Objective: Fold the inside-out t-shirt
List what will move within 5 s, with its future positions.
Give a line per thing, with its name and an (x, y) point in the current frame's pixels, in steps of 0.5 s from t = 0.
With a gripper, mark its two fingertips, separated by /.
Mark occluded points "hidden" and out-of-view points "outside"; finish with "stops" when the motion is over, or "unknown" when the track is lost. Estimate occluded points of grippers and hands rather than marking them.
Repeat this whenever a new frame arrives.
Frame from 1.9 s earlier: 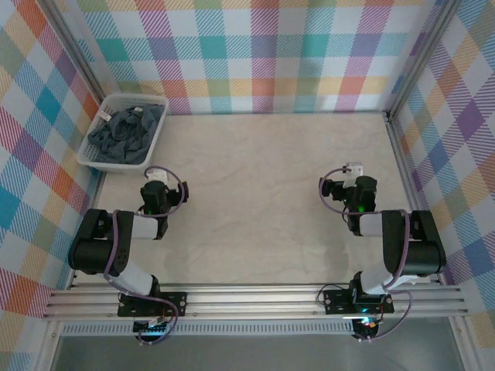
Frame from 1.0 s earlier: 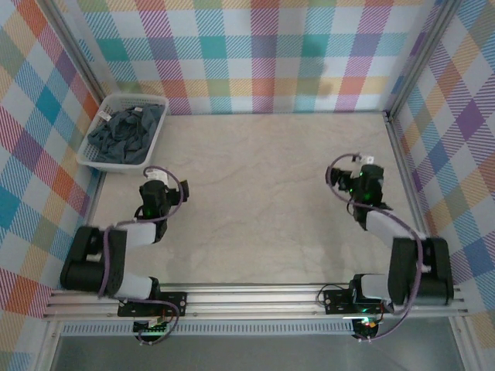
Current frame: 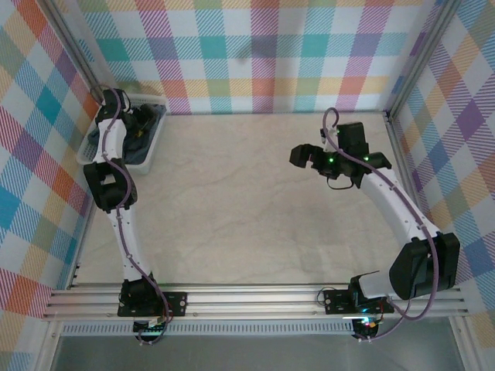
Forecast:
blue-grey t-shirt: (126, 134) (134, 100) (197, 141) (251, 189) (251, 189) (251, 189) (253, 189) (258, 191) (261, 169) (267, 164) (273, 164)
robot's left gripper: (142, 131)/(154, 116) (136, 72)/(136, 72) (206, 55)/(206, 55) (197, 163)/(213, 161) (204, 200)/(212, 198) (215, 209)/(224, 206) (213, 210)/(226, 210) (206, 218)/(218, 217) (205, 170)/(205, 170) (118, 88)/(119, 88) (136, 47)/(136, 47)
robot's right gripper: (292, 158)/(313, 166) (295, 150)/(317, 159) (298, 146)/(320, 157) (292, 167)/(314, 176) (247, 205)/(266, 203) (253, 203)/(253, 203) (303, 179)/(304, 179) (328, 183)/(328, 183) (337, 149)/(337, 149) (452, 82)/(452, 82) (462, 38)/(462, 38)

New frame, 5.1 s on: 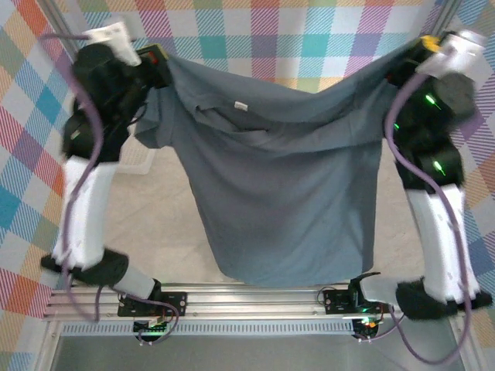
blue-grey t-shirt: (275, 164) (261, 177) (247, 191) stops
robot's left gripper: (156, 48)/(157, 48) (192, 85)/(204, 81) (219, 143)/(238, 176) (226, 200)/(230, 233) (225, 202)/(228, 235) (222, 207)/(225, 239) (222, 208)/(226, 241) (245, 227)/(250, 257) (245, 234)/(252, 261) (248, 241)/(252, 255) (249, 246)/(249, 246)
robot's right gripper: (428, 39)/(428, 39) (358, 92)/(379, 97) (318, 180)/(334, 188) (288, 258)/(307, 262) (273, 269)/(288, 258) (276, 263)/(280, 259) (275, 260)/(275, 260) (272, 249)/(272, 248) (269, 245)/(269, 245) (270, 246)/(270, 246) (269, 246)/(276, 245)

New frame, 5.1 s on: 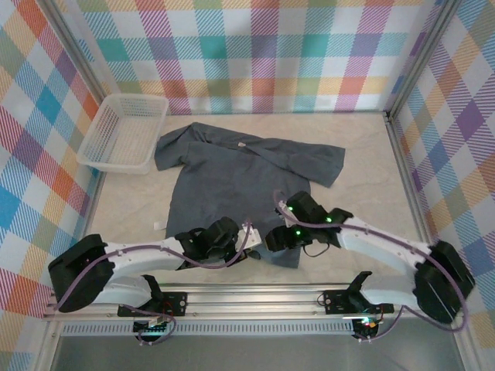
blue-grey t-shirt: (244, 192) (244, 189) (243, 187) (245, 182) (248, 180) (251, 178) (254, 176) (259, 172) (268, 169) (275, 177) (271, 175)
robot's left gripper: (249, 244)/(250, 245) (255, 224)/(255, 224) (248, 207)/(263, 229) (226, 189)/(239, 197) (225, 177)/(225, 178) (236, 168)/(236, 168) (251, 155)/(252, 155) (285, 129)/(285, 129) (323, 133)/(323, 133) (307, 144)/(308, 144) (286, 124)/(286, 124)
robot's right gripper: (268, 244)/(281, 241) (258, 242)/(270, 223) (265, 212)/(265, 212) (284, 205)/(284, 205) (303, 198)/(316, 194) (237, 203)/(237, 203) (270, 152)/(270, 152) (244, 173)/(244, 173) (232, 181)/(243, 179) (242, 193)/(263, 191) (257, 206)/(257, 206)

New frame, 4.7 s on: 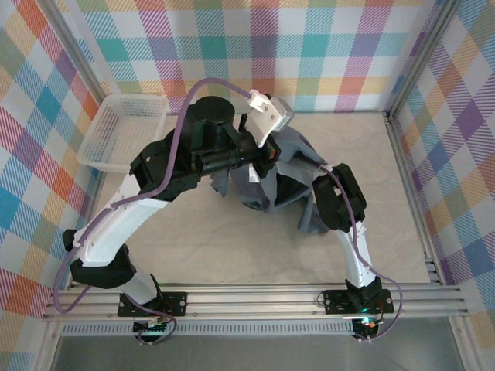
blue-grey t-shirt: (276, 176) (268, 175) (259, 191) (258, 174) (264, 183) (297, 184) (321, 192) (300, 190) (293, 194) (293, 199) (293, 199)
robot's left gripper: (296, 136)/(297, 137) (254, 100)/(254, 101) (204, 175)/(205, 175) (218, 157)/(236, 154) (188, 186)/(207, 177) (198, 194)/(219, 203) (212, 191)/(221, 220) (257, 148)/(275, 157) (250, 156)/(250, 156) (254, 175)/(266, 180) (277, 185)/(288, 190)
robot's right gripper: (246, 199)/(266, 196) (255, 209)/(255, 208) (272, 164)/(272, 164) (277, 141)/(277, 141) (303, 132)/(303, 132) (383, 135)/(383, 135) (372, 135)/(372, 135) (321, 130)/(321, 130) (321, 131)/(321, 131) (318, 146)/(318, 146) (314, 145)/(314, 145)

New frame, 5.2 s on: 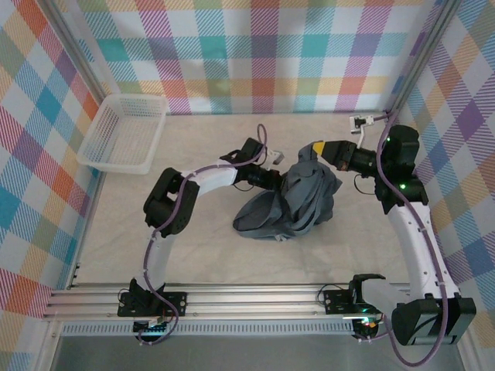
blue-grey t-shirt: (292, 199) (256, 164) (260, 193) (260, 193) (262, 200) (265, 209) (265, 209) (260, 209) (254, 209) (251, 206) (251, 212)
robot's left gripper: (281, 184)/(281, 184) (198, 150)/(198, 150) (215, 169)/(215, 169) (219, 156)/(219, 156) (207, 142)/(222, 138) (224, 184)/(240, 194) (242, 192)/(246, 194) (244, 172)/(244, 172) (245, 172)/(245, 172) (210, 174)/(210, 174) (212, 181)/(225, 186)
robot's right gripper: (315, 146)/(315, 146) (352, 160)/(352, 160) (317, 200)/(329, 206) (274, 206)/(284, 202) (271, 170)/(271, 170) (264, 174)/(264, 174) (269, 172)/(269, 172) (298, 178)/(307, 177) (257, 190)/(272, 187) (253, 177)/(253, 177) (256, 173)/(256, 173)

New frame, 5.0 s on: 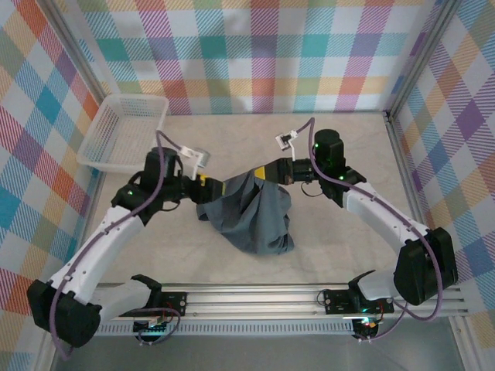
blue-grey t-shirt: (251, 212) (252, 210) (253, 208) (252, 208) (250, 208) (250, 208) (250, 202) (247, 202) (246, 204) (248, 211) (248, 210)
robot's left gripper: (211, 180)/(224, 186) (244, 182)/(251, 186) (252, 169)/(252, 169) (250, 166)/(251, 166) (229, 161)/(230, 161) (217, 179)/(228, 182) (240, 179)/(240, 179) (236, 162)/(236, 161) (239, 165)/(240, 165) (222, 191)/(228, 191) (227, 176)/(235, 182)
robot's right gripper: (256, 173)/(256, 173) (256, 173)/(256, 173) (273, 170)/(277, 171) (258, 186)/(270, 180) (243, 186)/(243, 185) (251, 180)/(251, 180) (253, 180)/(254, 180) (280, 176)/(285, 179) (244, 175)/(251, 168) (249, 169)/(249, 169) (253, 165)/(253, 165)

